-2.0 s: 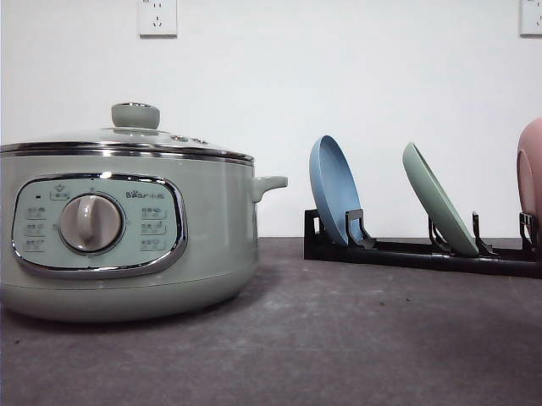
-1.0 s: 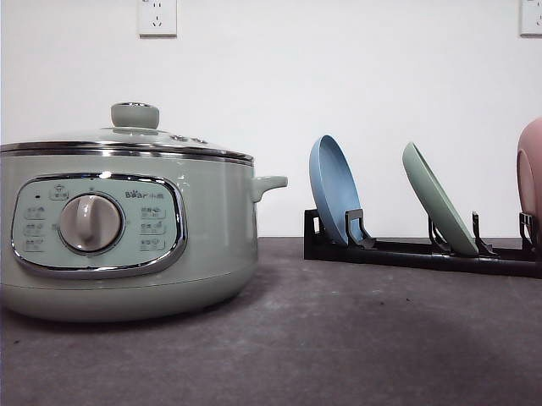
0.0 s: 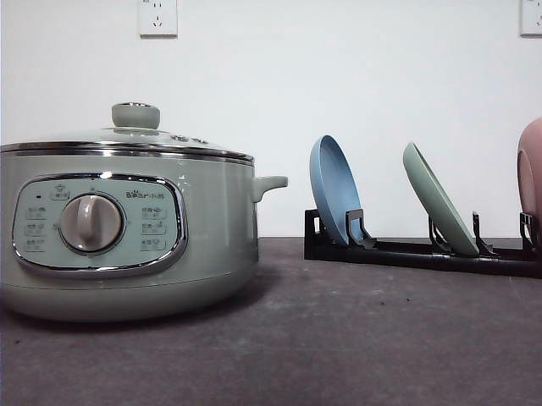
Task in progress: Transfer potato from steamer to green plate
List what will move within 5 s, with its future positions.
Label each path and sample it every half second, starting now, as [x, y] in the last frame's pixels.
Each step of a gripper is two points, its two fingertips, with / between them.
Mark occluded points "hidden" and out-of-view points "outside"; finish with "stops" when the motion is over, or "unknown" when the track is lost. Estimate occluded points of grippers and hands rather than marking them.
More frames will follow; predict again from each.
green plate: [440, 200] [440, 200] [440, 200] [440, 200] [440, 200] [440, 200] [440, 200] [439, 182] [443, 102] [461, 71] [452, 152]
right gripper: outside outside outside [430, 19]/[481, 47] [401, 71]/[448, 93] [383, 151]/[426, 163] [398, 161]/[418, 156] [402, 141]/[414, 138] [406, 55]/[416, 51] [409, 25]/[420, 18] [399, 127]/[409, 115]

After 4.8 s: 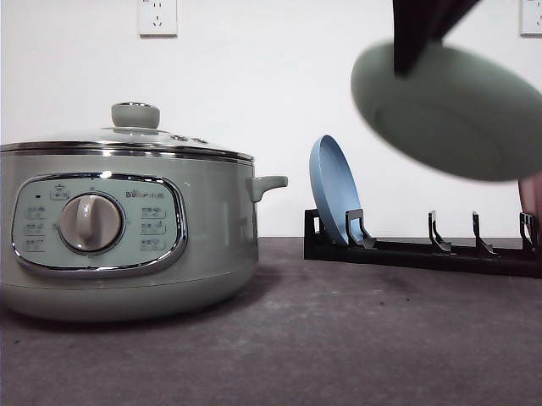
green plate: [457, 111] [444, 213] [432, 294] [426, 323] stops
right gripper: [401, 76]/[412, 65] [397, 203]/[403, 189] [387, 307]/[391, 292] [361, 321]/[370, 306] [329, 177]/[354, 175] outside outside outside outside outside outside

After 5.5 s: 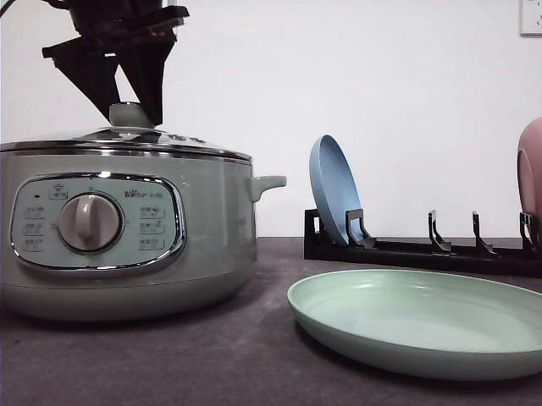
glass steamer lid: [124, 138] [123, 137] [86, 53] [18, 18] [0, 11] stops
left gripper: [116, 126]/[158, 124] [114, 125]/[157, 124] [79, 36]/[122, 31] outside outside outside outside outside outside outside outside
right gripper: outside outside outside [284, 0]/[326, 9] [202, 6]/[253, 38] [127, 82]/[185, 110] [106, 163]/[167, 175] [108, 190]/[163, 196] [111, 193]/[157, 193] [116, 161]/[165, 159] [130, 100]/[183, 97]

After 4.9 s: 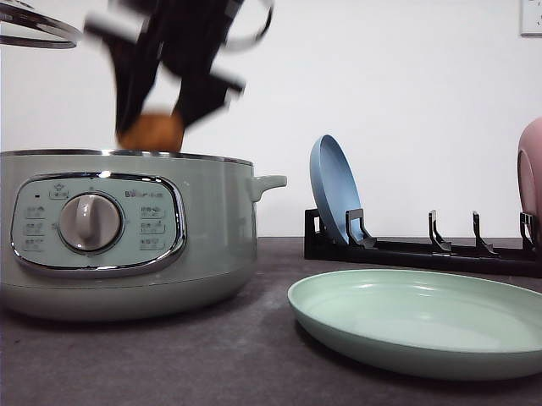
glass steamer lid: [0, 12] [0, 11] [0, 9] [0, 5] [0, 2] [35, 9] [81, 26] [109, 86] [113, 116] [115, 126] [118, 129]
orange-brown potato: [151, 137] [244, 24] [365, 21] [415, 139] [434, 277] [431, 290] [429, 295] stops
left gripper: outside outside outside outside outside outside outside [103, 75]/[149, 74] [107, 98]/[151, 97] [111, 111]/[154, 110] [114, 116]/[156, 115]
right gripper: [119, 135]/[172, 131] outside [363, 30]/[418, 30] [377, 139]/[433, 137] [393, 274]/[450, 270] [376, 227]/[444, 235] [363, 153]/[442, 174] [384, 83]/[462, 108] [390, 73]/[467, 99] stops

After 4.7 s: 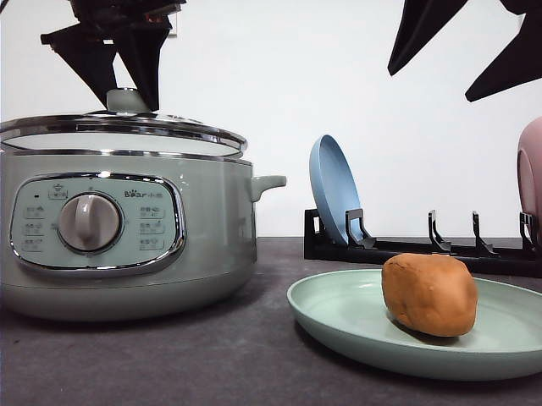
glass steamer lid: [116, 127] [119, 131] [122, 133] [123, 134] [130, 136] stops
left gripper: [113, 112]/[155, 111] [115, 118]/[158, 118] [117, 120]/[159, 119] [118, 122]/[160, 122] [123, 124]/[165, 124] [124, 124]/[165, 124] [114, 87]/[159, 81] [102, 34]/[152, 20] outside outside outside
right gripper: [390, 74]/[468, 100] [394, 76]/[473, 100] [395, 77]/[473, 99] [398, 81]/[476, 103] [399, 83]/[477, 104] [399, 83]/[477, 104] [393, 80]/[470, 105] [384, 77]/[460, 107] [372, 69]/[443, 129] [362, 14]/[417, 113] [359, 0]/[410, 106]

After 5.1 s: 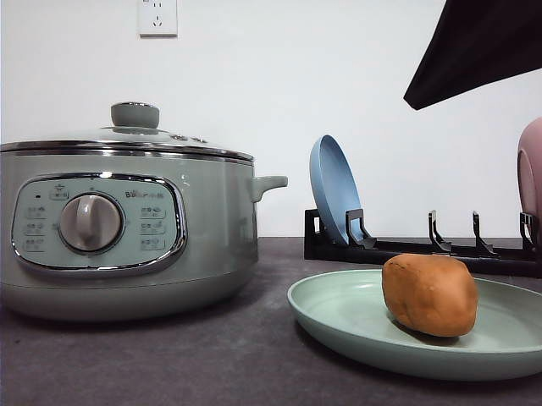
right gripper: [358, 0]/[410, 106] [358, 0]/[410, 106] [358, 0]/[410, 105] [357, 0]/[409, 105] [357, 0]/[409, 105] [357, 0]/[409, 105] [370, 0]/[421, 92] [419, 0]/[467, 39] outside outside outside

